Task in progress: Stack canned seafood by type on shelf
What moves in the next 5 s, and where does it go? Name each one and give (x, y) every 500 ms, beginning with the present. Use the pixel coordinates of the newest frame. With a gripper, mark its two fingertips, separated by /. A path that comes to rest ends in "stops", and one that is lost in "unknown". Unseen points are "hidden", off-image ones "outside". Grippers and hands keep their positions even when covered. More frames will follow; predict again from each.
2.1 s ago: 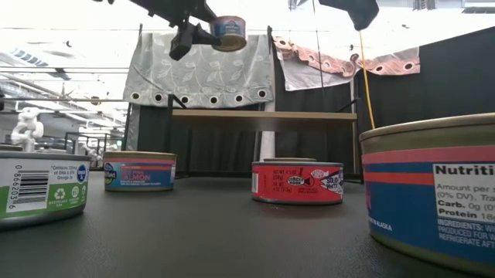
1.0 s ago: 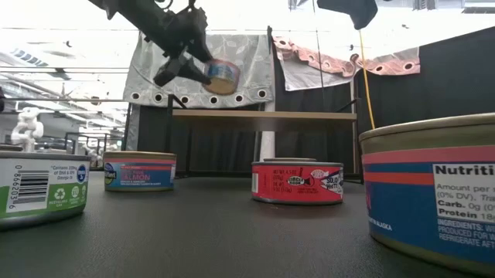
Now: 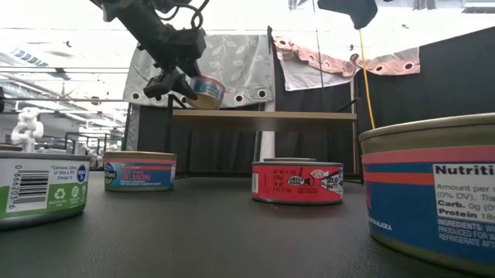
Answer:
blue and pink salmon can: (205, 93) (207, 95) (207, 98) (209, 100) stops
left gripper: (196, 98)/(200, 76) (197, 102)/(203, 81) (196, 106)/(204, 85) (199, 102)/(207, 84) (202, 94)/(209, 81) (202, 95)/(206, 84) (194, 88)/(198, 77) (160, 49)/(167, 30) (139, 23)/(147, 1) (139, 17)/(146, 1) (139, 11)/(145, 1)

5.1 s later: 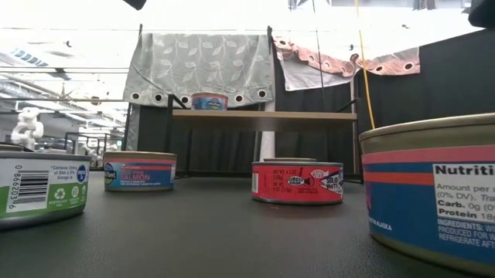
blue and pink salmon can: (437, 193) (437, 193) (438, 192) (454, 169) (471, 147) (483, 130) (484, 129) (484, 129) (485, 127) (484, 124) (483, 114)
right gripper: outside outside outside outside outside outside outside outside (463, 64)/(493, 51) (410, 89)/(493, 69) (450, 126)/(493, 97)

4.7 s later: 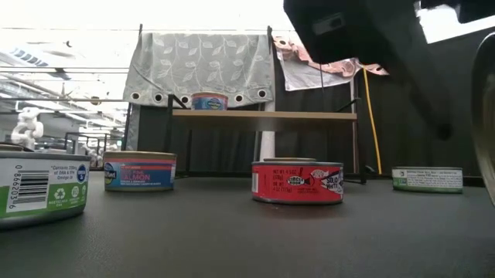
blue and pink salmon can: (489, 118) (480, 112) hidden hidden hidden hidden hidden hidden hidden hidden hidden
right gripper: (444, 137)/(493, 108) (455, 118)/(493, 89) outside outside outside outside outside outside outside outside outside

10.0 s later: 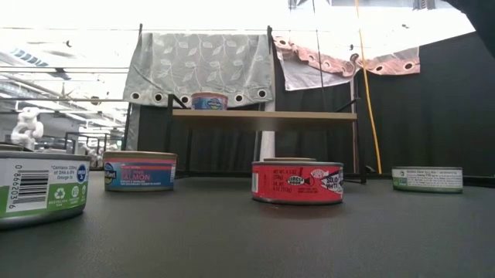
blue and pink salmon can: hidden (212, 22) (210, 46) (209, 69) (208, 78) (209, 80) (210, 81) (209, 84) stops
right gripper: outside (208, 26)/(209, 6) (206, 50)/(208, 30) (205, 74)/(208, 55) (204, 83)/(207, 64) (204, 84)/(207, 66) (203, 86)/(207, 67) (198, 90)/(204, 66) (205, 86)/(209, 69) (241, 75)/(241, 63) (277, 63)/(273, 56)

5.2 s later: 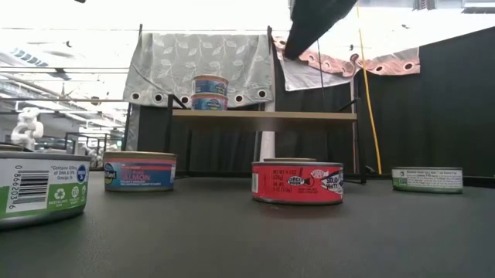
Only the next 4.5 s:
left gripper: outside (121, 34)/(123, 7) (135, 53)/(140, 44) (131, 58)/(134, 54) outside outside outside outside outside outside
right gripper: (289, 59)/(284, 54) (277, 58)/(270, 52) (309, 43)/(305, 39) (320, 76)/(314, 72) (305, 88)/(299, 84) (300, 89)/(295, 85) stops

